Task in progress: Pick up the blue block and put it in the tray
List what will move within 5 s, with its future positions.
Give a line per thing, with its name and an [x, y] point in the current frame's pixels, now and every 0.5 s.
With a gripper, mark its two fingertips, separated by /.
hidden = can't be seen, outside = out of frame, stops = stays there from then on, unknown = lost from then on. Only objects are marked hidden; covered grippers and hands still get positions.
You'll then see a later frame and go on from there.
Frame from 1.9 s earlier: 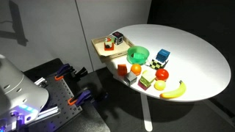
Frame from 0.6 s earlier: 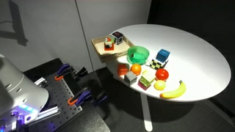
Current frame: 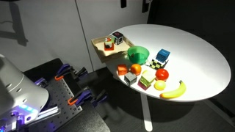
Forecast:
gripper: [144, 13]/[125, 9] [151, 24]/[134, 18] [152, 25]/[135, 18] [153, 31]/[137, 23] [159, 37]/[145, 27] [168, 41]/[153, 32] [169, 44]/[155, 37] [170, 51]/[156, 44] [170, 56]/[157, 49] [170, 57]/[157, 51] [167, 59]/[158, 55]

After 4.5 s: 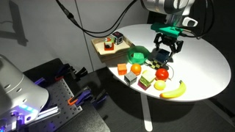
blue block: [163, 56] [163, 53] [163, 50] [159, 46] [152, 40] [142, 40] [140, 40] [139, 40] [134, 37] [129, 38] [124, 41]
gripper: [170, 57]/[157, 51] [167, 59]/[158, 55] [166, 56]/[159, 52] [166, 46]/[159, 43] [157, 41]/[150, 38] [145, 41]/[139, 39] [143, 41]/[137, 39] [143, 41]/[136, 40] [137, 38]/[131, 37] [130, 38]/[124, 37] [126, 41]/[120, 40]

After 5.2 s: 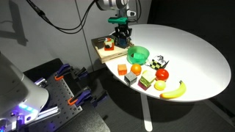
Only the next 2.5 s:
gripper: [126, 41]/[121, 40] [128, 40]/[119, 38] [129, 33]/[120, 31] [127, 28]/[118, 26] [125, 22]/[115, 20] [123, 13]/[113, 11]

